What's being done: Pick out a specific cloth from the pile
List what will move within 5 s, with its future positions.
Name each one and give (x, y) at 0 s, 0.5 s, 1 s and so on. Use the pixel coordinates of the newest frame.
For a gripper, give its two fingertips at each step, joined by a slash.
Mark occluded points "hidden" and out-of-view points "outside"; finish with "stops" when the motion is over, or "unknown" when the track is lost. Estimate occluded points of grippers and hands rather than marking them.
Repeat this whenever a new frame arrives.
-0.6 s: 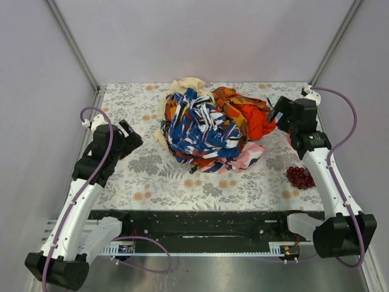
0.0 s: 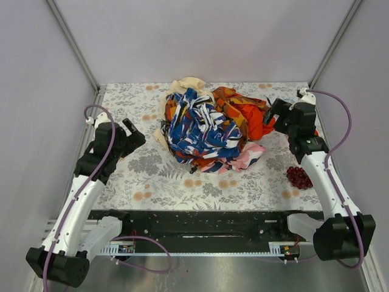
bright orange cloth: (254, 120) (254, 120) (253, 120) (253, 117) (258, 102) (263, 92) (265, 66) (256, 58) (216, 88) (181, 126) (158, 163)
left gripper: (126, 120)/(145, 141) (147, 116)/(162, 137) (168, 112)/(179, 133) (186, 109)/(194, 127) (193, 108)/(198, 125) (193, 108)/(198, 125) (192, 108)/(197, 125) (182, 101)/(189, 120) (135, 98)/(152, 122) (111, 109)/(133, 132) (107, 116)/(128, 138)
right gripper: (265, 123)/(267, 99) (256, 119)/(260, 99) (252, 117)/(256, 105) (256, 113)/(259, 110) (262, 87)/(263, 83) (269, 64)/(270, 59) (276, 33)/(275, 25) (273, 21)/(271, 14) (217, 54)/(217, 48) (175, 101)/(175, 97) (149, 153)/(150, 149)

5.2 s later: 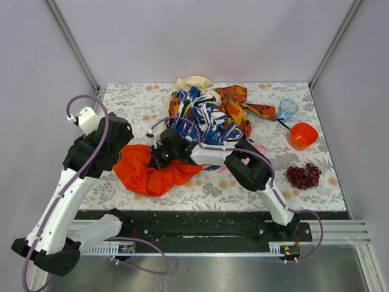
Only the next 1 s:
left gripper: (114, 114)/(133, 136) (117, 112)/(136, 135) (121, 110)/(141, 134)
right gripper: (150, 166)/(150, 162) (183, 130)/(180, 122) (233, 108)/(230, 97)

